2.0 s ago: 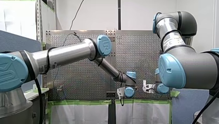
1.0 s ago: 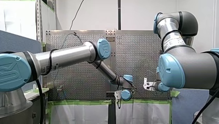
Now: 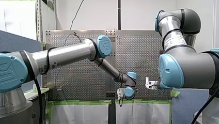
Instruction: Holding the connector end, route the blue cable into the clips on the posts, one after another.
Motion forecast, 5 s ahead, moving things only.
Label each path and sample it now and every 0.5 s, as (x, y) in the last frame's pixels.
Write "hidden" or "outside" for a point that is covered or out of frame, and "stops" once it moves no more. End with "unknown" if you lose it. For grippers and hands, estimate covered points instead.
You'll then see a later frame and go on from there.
robot's left gripper: (133, 91) (132, 90) (128, 89) (131, 90) (128, 90) (125, 90) (124, 90) (125, 91) (129, 93) (137, 92) (137, 89)
robot's right gripper: (153, 87) (152, 85) (151, 83) (150, 85) (150, 84) (152, 83) (152, 85) (152, 85) (152, 85) (153, 86) (153, 89)

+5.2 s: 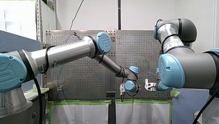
blue cable: (96, 74) (96, 74) (96, 74) (96, 74) (96, 75) (95, 76) (94, 76) (94, 77) (93, 78) (92, 79) (92, 79)
robot's left gripper: (137, 89) (137, 89) (136, 89) (135, 89) (136, 89) (135, 83) (131, 84) (129, 89) (129, 90) stops
robot's right gripper: (152, 89) (152, 88) (152, 88) (152, 88) (152, 90) (151, 87) (150, 85) (149, 86) (147, 88) (146, 92) (146, 96)

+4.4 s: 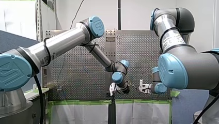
robot's left gripper: (128, 91) (127, 91) (128, 85) (128, 88) (126, 94) (127, 95) (130, 95) (130, 97) (128, 97) (126, 106) (125, 106)
robot's right gripper: (146, 90) (146, 96) stops

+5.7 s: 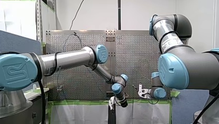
blue cable: (92, 79) (92, 79) (92, 78) (93, 78) (93, 78) (93, 78) (93, 78) (94, 77) stops
robot's left gripper: (126, 106) (125, 105) (133, 98) (137, 97) (137, 93) (136, 91) (135, 89) (133, 89) (132, 90) (131, 91) (130, 89)
robot's right gripper: (146, 95) (147, 95) (148, 94) (148, 89) (146, 88) (147, 90) (148, 88) (148, 87) (148, 88) (148, 87) (149, 86)

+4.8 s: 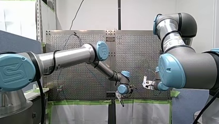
robot's left gripper: (131, 90) (128, 88) (128, 88) (128, 87) (128, 87) (128, 89) (131, 90) (132, 88) (134, 80) (136, 81) (131, 87)

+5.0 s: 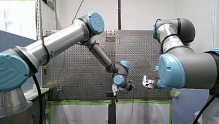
robot's left gripper: (131, 87) (131, 94) (135, 88) (134, 88) (134, 88) (131, 91) (130, 91) (130, 91) (130, 91) (130, 91) (133, 89)

